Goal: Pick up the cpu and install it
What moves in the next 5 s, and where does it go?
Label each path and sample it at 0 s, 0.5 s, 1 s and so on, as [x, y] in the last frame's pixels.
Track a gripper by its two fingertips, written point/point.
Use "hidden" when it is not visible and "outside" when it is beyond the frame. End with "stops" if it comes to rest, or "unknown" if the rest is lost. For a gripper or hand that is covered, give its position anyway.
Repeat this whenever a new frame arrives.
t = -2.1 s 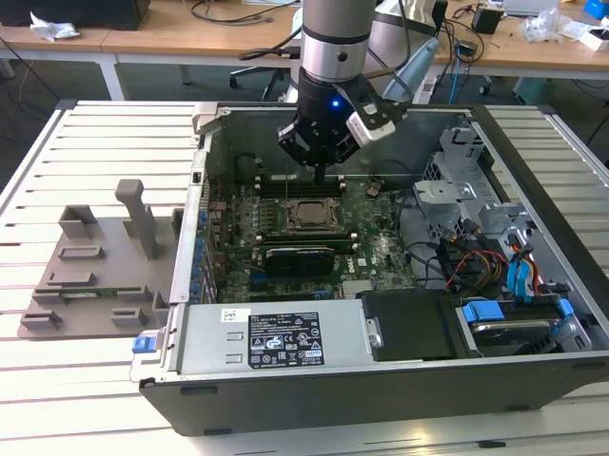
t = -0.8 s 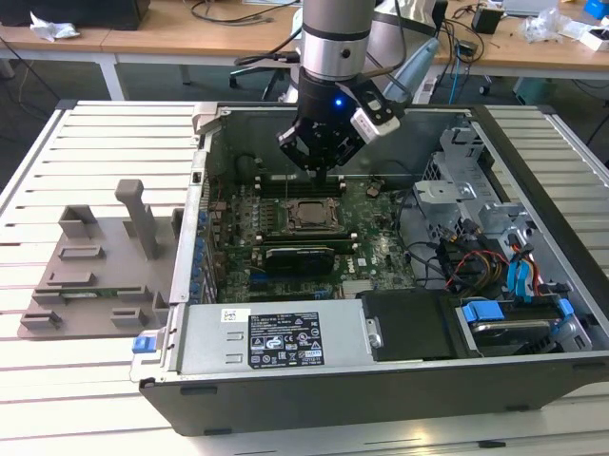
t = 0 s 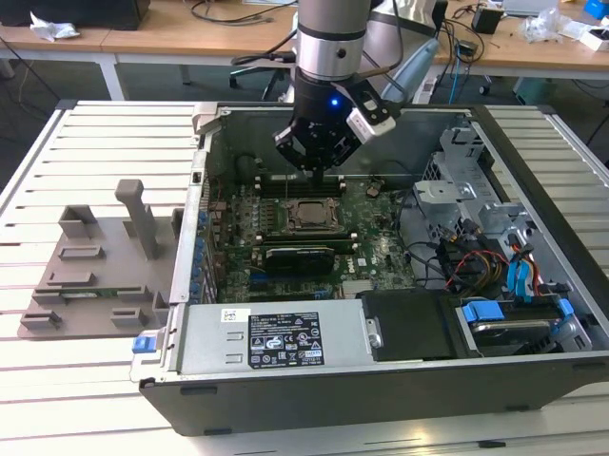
gripper: [315, 189]/[314, 189] [311, 189]/[311, 189] [309, 189]/[309, 189] [308, 189]/[308, 189] [308, 189]/[307, 189] [304, 189]/[304, 189] [301, 189]/[300, 189] [297, 189]/[297, 189] [294, 189]/[293, 189] [290, 189]/[290, 189] [287, 185]/[286, 185]

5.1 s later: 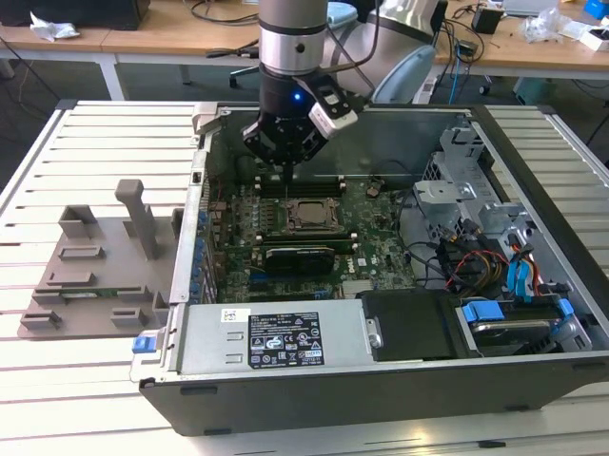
metal CPU socket lever: [286, 187] [286, 187] [286, 187] [286, 187] [286, 187] [297, 189] [305, 190] stops
gripper: [286, 184]/[286, 184] [283, 181]/[282, 181] [281, 177]/[280, 177] [280, 175]/[279, 175] [280, 175]/[280, 175] [285, 174]/[285, 174] [291, 173]/[291, 173] stops

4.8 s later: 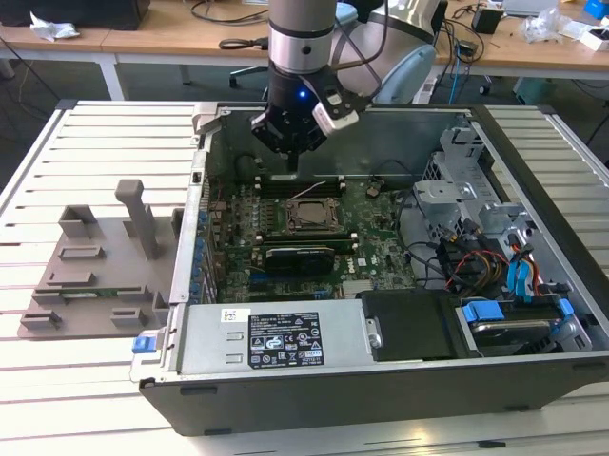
gripper: [291, 170]/[290, 170] [291, 169]/[291, 169] [291, 172]/[291, 172] [291, 170]/[291, 170] [291, 170]/[291, 170] [293, 171]/[292, 171] [293, 173]/[293, 173] [293, 175]/[293, 175] [293, 179]/[293, 179] [293, 184]/[293, 184] [294, 187]/[293, 187]

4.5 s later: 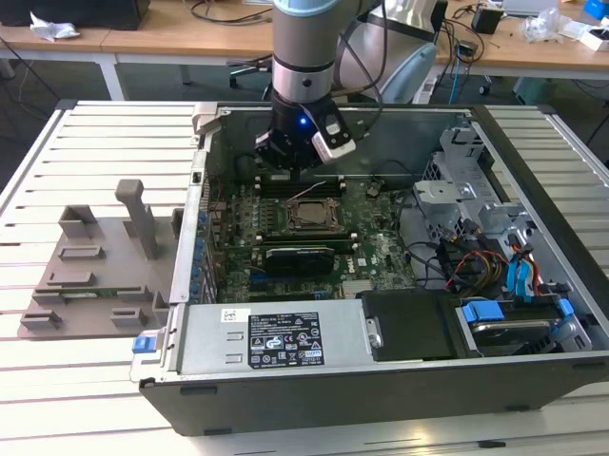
gripper: [293, 184]/[293, 184] [294, 187]/[293, 187] [298, 189]/[297, 189] [303, 190]/[303, 190] [304, 191]/[303, 191] [298, 190]/[298, 190] [296, 190]/[296, 190] [296, 192]/[295, 192] [296, 192]/[295, 192] [299, 194]/[298, 194] [305, 195]/[305, 195]

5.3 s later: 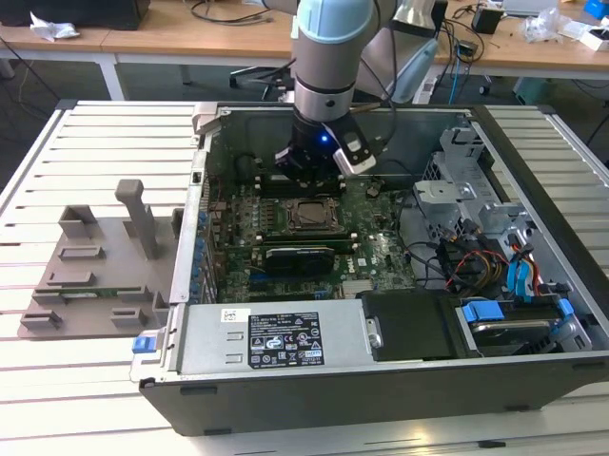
gripper: [309, 196]/[309, 196] [312, 197]/[312, 197] [314, 198]/[314, 198] [315, 200]/[315, 200] [317, 200]/[317, 200] [318, 196]/[318, 196] [320, 203]/[319, 203] [321, 209]/[320, 209] [321, 208]/[321, 208] [322, 204]/[321, 204] [322, 201]/[322, 201]

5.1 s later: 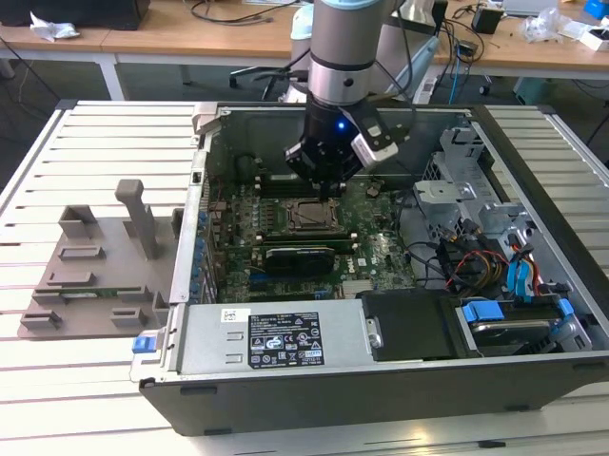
gripper: [322, 200]/[322, 200] [323, 197]/[322, 197] [323, 194]/[323, 194] [324, 187]/[323, 187] [324, 186]/[324, 186] [324, 186]/[324, 186] [324, 188]/[324, 188] [325, 192]/[325, 192] [326, 196]/[325, 196] [326, 199]/[326, 199] [327, 203]/[327, 204]

